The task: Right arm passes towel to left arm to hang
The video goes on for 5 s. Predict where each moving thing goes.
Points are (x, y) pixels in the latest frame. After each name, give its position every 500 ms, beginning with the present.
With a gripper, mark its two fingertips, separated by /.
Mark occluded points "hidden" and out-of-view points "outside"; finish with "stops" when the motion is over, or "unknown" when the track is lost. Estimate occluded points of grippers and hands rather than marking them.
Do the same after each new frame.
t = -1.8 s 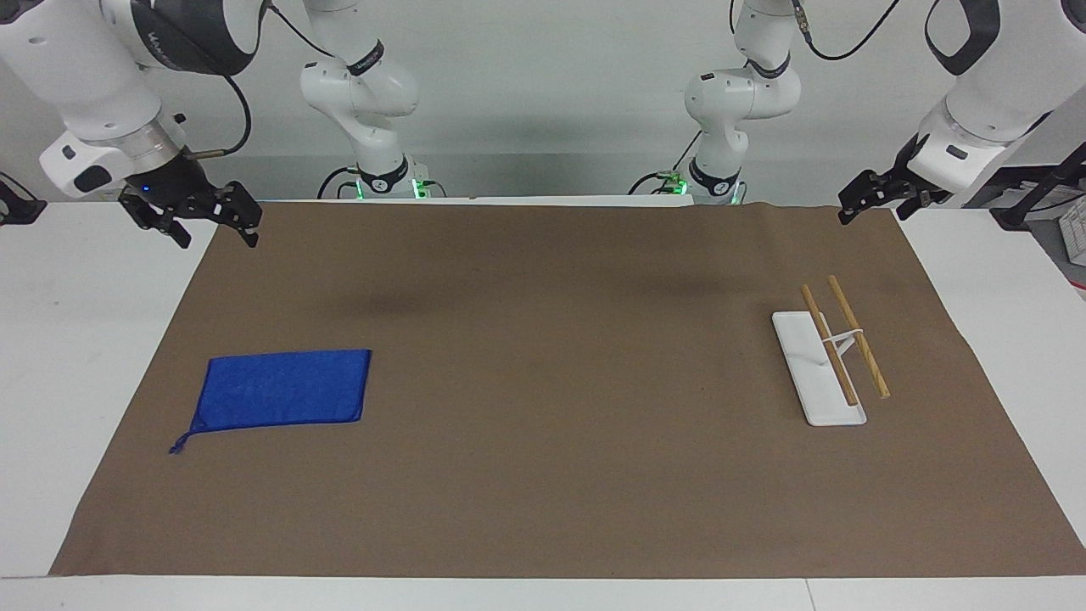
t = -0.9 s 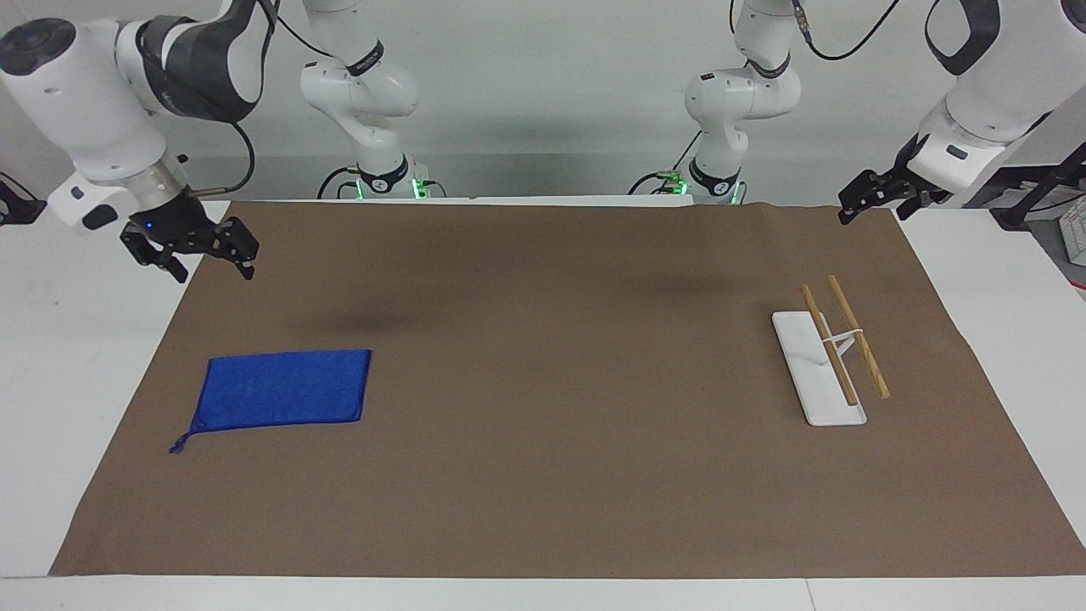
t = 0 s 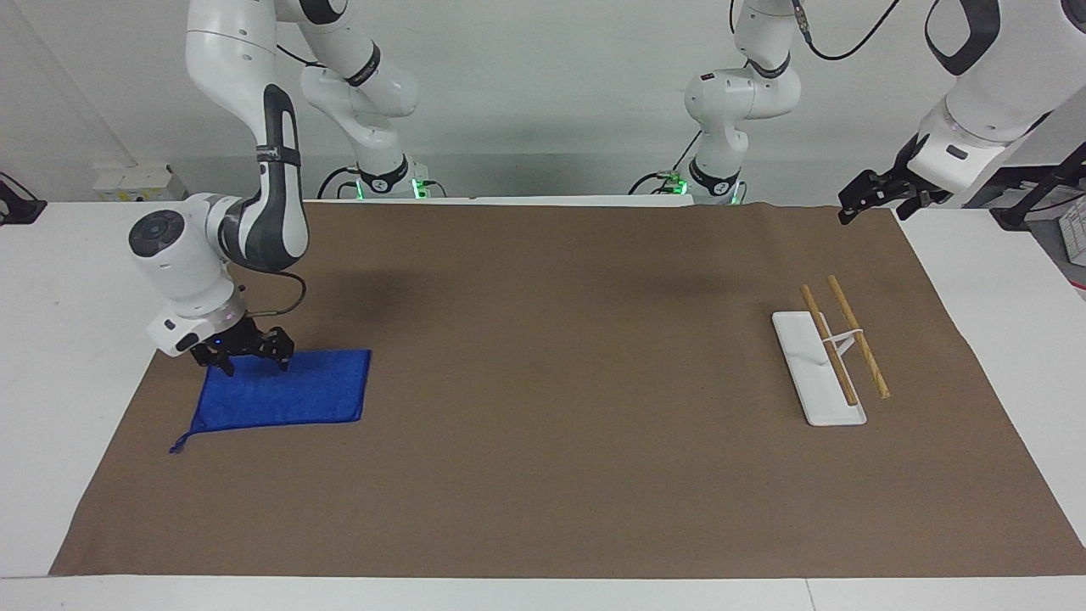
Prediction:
blue towel: (282, 389) (282, 389) (282, 389) (280, 390) (280, 392) (329, 372) (399, 348) (541, 309) (660, 283) (680, 267) (694, 257)
robot's left gripper: (847, 219)/(901, 214) (847, 219)/(901, 214) (847, 219)/(901, 214) (847, 219)/(901, 214) (847, 219)/(901, 214) (848, 220)/(902, 215) (833, 235)/(876, 220) (779, 265)/(791, 235) (726, 285)/(716, 248) (719, 296)/(702, 260) (713, 288)/(709, 280)
robot's right gripper: (235, 375)/(285, 370) (242, 382)/(290, 376) (244, 386)/(291, 377) (250, 390)/(284, 383) (260, 388)/(262, 388) (301, 363)/(302, 363) (404, 325)/(406, 325) (539, 289)/(540, 290) (650, 260)/(651, 261) (692, 231)/(693, 231) (693, 232)/(694, 232)

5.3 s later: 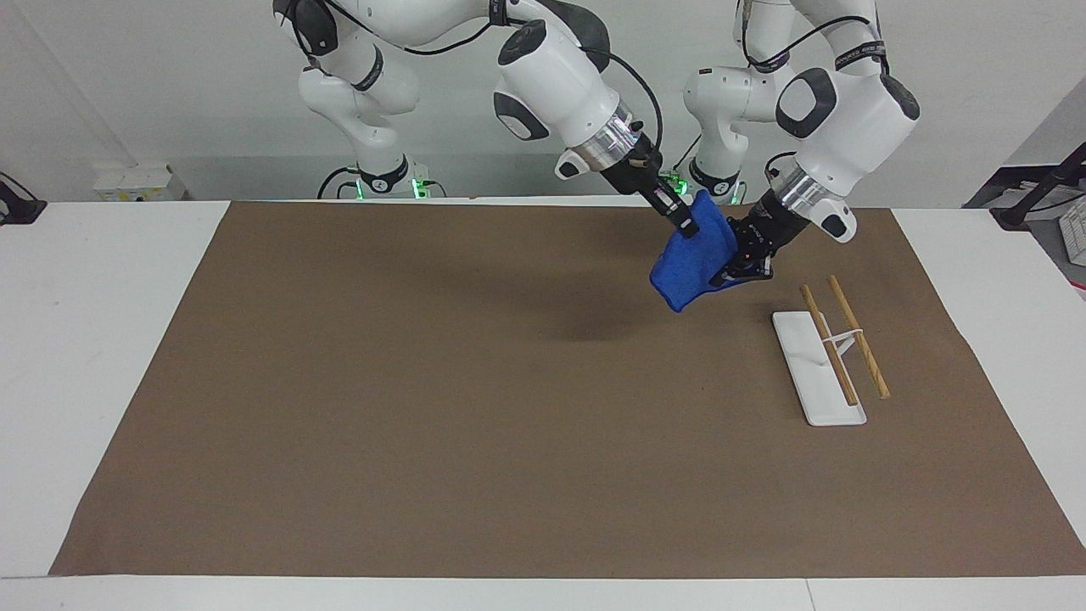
blue towel: (696, 258) (693, 264) (709, 304) (781, 323) (832, 335) (855, 333) (857, 338) (852, 345) (849, 349) (838, 355) (838, 355)
robot's left gripper: (716, 286)/(714, 283) (717, 285)/(716, 284) (725, 288)/(725, 287) (792, 300)/(792, 299) (869, 316)/(869, 316) (912, 319)/(912, 318) (930, 332)/(930, 332) (915, 337)/(914, 336) (942, 336)/(931, 318) (979, 314)/(977, 281) (892, 262)/(928, 239)
robot's right gripper: (693, 232)/(694, 233) (684, 235)/(693, 244) (615, 253)/(652, 268) (472, 303)/(524, 305) (302, 286)/(357, 294) (215, 247)/(275, 247) (212, 246)/(273, 243) (213, 246)/(274, 243) (208, 241)/(269, 239) (206, 239)/(267, 237) (183, 235)/(242, 235)

